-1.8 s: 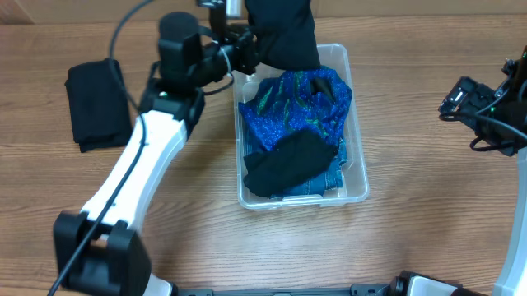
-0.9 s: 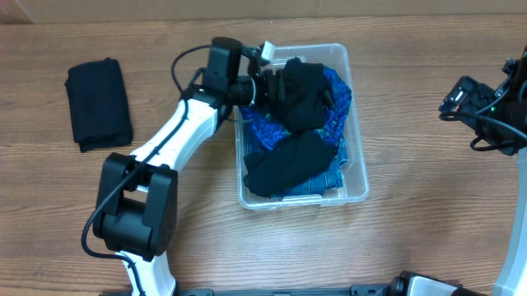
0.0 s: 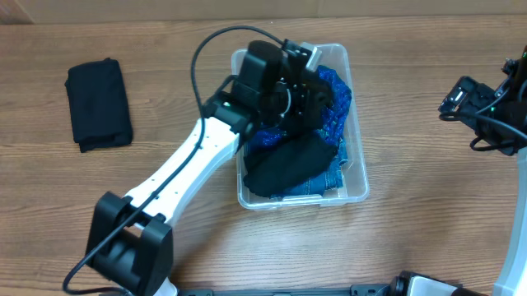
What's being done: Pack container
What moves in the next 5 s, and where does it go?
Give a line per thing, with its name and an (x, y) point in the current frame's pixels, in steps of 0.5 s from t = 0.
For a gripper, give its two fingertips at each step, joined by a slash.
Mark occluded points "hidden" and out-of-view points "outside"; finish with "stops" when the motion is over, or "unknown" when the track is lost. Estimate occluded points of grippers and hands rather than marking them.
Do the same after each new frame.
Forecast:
small black cloth: (298, 95) (295, 97) (275, 94) (273, 93) stops
large folded black cloth: (99, 104) (99, 104) (99, 104) (99, 104) (99, 104) (99, 104) (102, 103) (104, 102) (131, 107) (195, 121) (259, 136)
robot's left gripper: (324, 89)/(330, 92) (301, 84)/(301, 84) (271, 86)/(273, 86) (222, 53)/(261, 52) (40, 106)/(78, 79) (51, 147)/(79, 121) (62, 124)/(87, 106) (80, 118)/(102, 102) (116, 102)/(117, 100) (172, 44)/(174, 44) (280, 143)/(282, 146)

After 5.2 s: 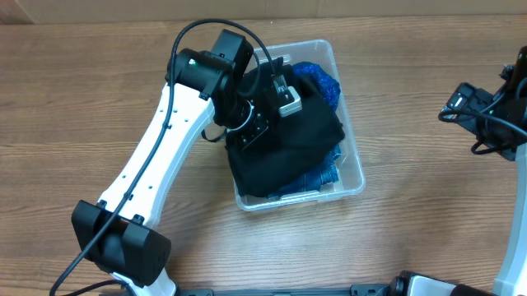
small black cloth: (270, 93) (270, 93) (269, 92) (268, 92) (268, 92) (266, 91) (262, 89) stops
large folded black cloth: (285, 141) (289, 144) (293, 146) (296, 148) (299, 159) (295, 161) (288, 162) stops
robot's left gripper: (276, 140)/(278, 143) (296, 159)/(296, 162) (293, 143)/(298, 155) (261, 101)/(286, 125) (301, 92)/(308, 101) (307, 153)/(307, 153) (296, 150)/(296, 150) (266, 112)/(284, 125) (169, 38)/(216, 41) (89, 69)/(135, 52) (74, 59)/(129, 45)
robot's right gripper: (447, 111)/(492, 137) (447, 111)/(492, 137) (447, 112)/(492, 137) (447, 111)/(492, 137) (447, 111)/(492, 137) (447, 111)/(492, 137) (447, 112)/(492, 137) (448, 109)/(492, 134) (437, 66)/(485, 81) (426, 72)/(472, 84) (431, 115)/(479, 125)

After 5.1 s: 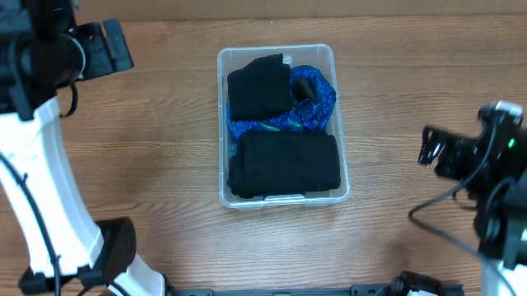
robot's left gripper: (67, 61)/(124, 46) (78, 80)/(134, 67) (96, 129)/(148, 120) (104, 194)/(155, 186) (110, 213)/(159, 204) (110, 213)/(159, 204) (110, 213)/(159, 205) (110, 213)/(159, 205) (110, 213)/(159, 205) (110, 213)/(159, 205) (116, 212)/(165, 207)
robot's right gripper: (424, 132)/(472, 142) (417, 150)/(463, 161) (418, 150)/(464, 161) (414, 153)/(458, 165) (407, 155)/(448, 167) (391, 160)/(437, 163) (399, 168)/(450, 166) (397, 157)/(445, 158) (392, 164)/(437, 167) stops

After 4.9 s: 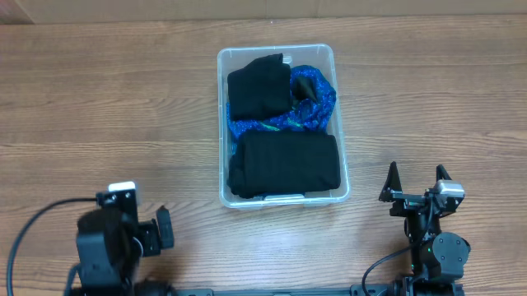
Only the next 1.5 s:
robot's left gripper: (113, 215)/(162, 208) (123, 177)/(169, 171) (135, 175)/(179, 173) (135, 175)/(179, 173)

